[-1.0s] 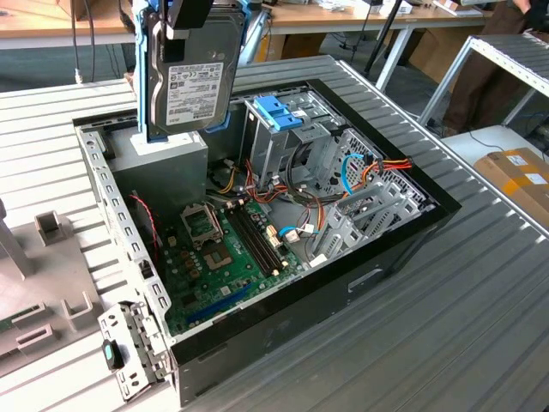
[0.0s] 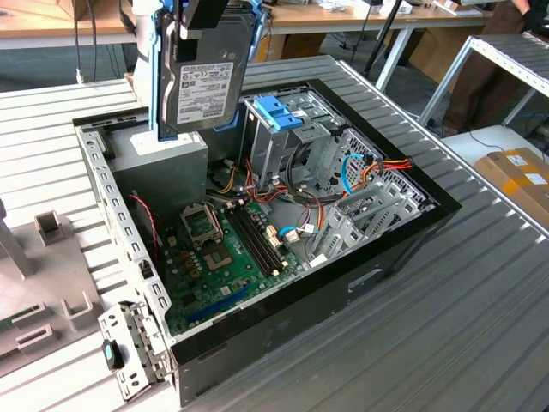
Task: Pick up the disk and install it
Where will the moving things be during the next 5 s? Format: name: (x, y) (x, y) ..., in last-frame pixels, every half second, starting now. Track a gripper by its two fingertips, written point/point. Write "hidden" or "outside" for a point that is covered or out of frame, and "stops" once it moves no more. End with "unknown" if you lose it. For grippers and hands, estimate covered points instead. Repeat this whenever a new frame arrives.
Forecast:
hard disk in blue caddy: (204, 68) (209, 70) (214, 71) (218, 73) (223, 75) (229, 77) (235, 79) (240, 80) (244, 81) (249, 82) (253, 83)
gripper: (173, 47)/(184, 63) (179, 47)/(190, 62) (184, 49)/(196, 65) (188, 52)/(200, 67) (196, 56)/(208, 72) (202, 58)/(215, 74) (209, 60)/(222, 75) (215, 61)/(228, 76) (220, 62)/(232, 77) (225, 63)/(237, 78) (229, 64)/(242, 79)

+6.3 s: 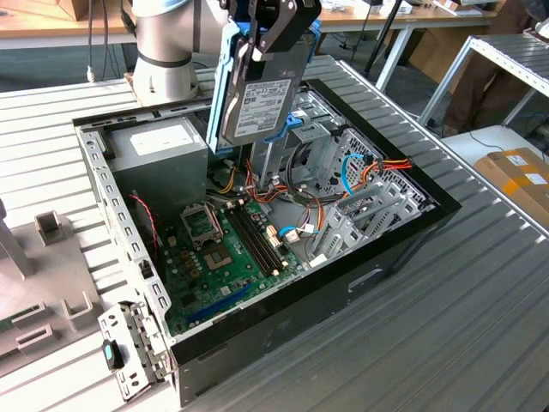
hard disk in blue caddy: (262, 83) (267, 83) (272, 84) (277, 84) (282, 84) (287, 84) (291, 84) (295, 84) (299, 85) (303, 85) (306, 86)
gripper: (240, 65)/(253, 80) (245, 66)/(258, 80) (250, 66)/(263, 80) (257, 66)/(270, 81) (262, 66)/(275, 81) (266, 66)/(279, 81) (272, 67)/(285, 81) (277, 67)/(290, 81) (282, 67)/(295, 81) (285, 67)/(299, 81) (289, 67)/(302, 81)

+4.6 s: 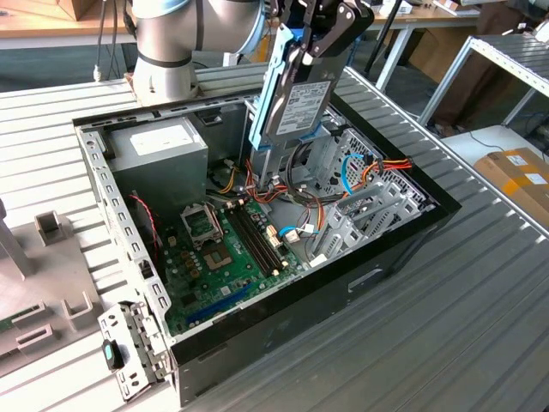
hard disk in blue caddy: (304, 85) (307, 86) (310, 88) (313, 89) (316, 92) (319, 95) (322, 99) (325, 103) (328, 107) (331, 111) (334, 114)
gripper: (286, 67)/(299, 81) (290, 67)/(303, 81) (293, 67)/(307, 81) (299, 72)/(313, 85) (299, 72)/(313, 85) (302, 75)/(316, 89) (308, 80)/(322, 94) (312, 85)/(327, 100) (316, 88)/(330, 103) (318, 91)/(333, 106) (322, 95)/(337, 110)

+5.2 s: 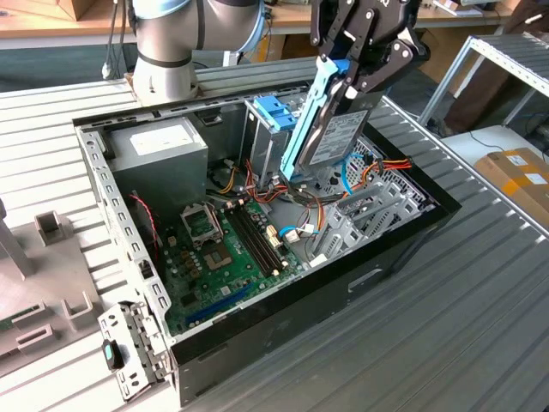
hard disk in blue caddy: (335, 116) (339, 119) (341, 122) (344, 125) (346, 128) (349, 131) (353, 135) (363, 140) (373, 145) (383, 149) (392, 154)
gripper: (324, 97)/(339, 112) (327, 100)/(342, 116) (330, 103)/(345, 119) (332, 106)/(348, 121) (334, 108)/(350, 124) (337, 111)/(353, 127) (340, 114)/(356, 131) (343, 118)/(359, 134) (349, 120)/(365, 137) (377, 130)/(394, 147) (389, 134)/(407, 152)

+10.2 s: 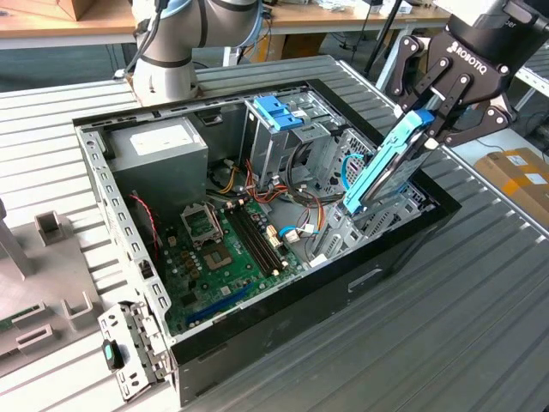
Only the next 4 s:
hard disk in blue caddy: (397, 158) (395, 160) (394, 161) (392, 163) (390, 165) (389, 167) (388, 169) (386, 171) (385, 173)
gripper: (396, 138)/(412, 154) (394, 141)/(410, 157) (391, 142)/(407, 158) (388, 143)/(403, 159) (386, 145)/(401, 161) (384, 147)/(398, 163) (382, 149)/(397, 165) (381, 151)/(396, 167) (380, 154)/(394, 169)

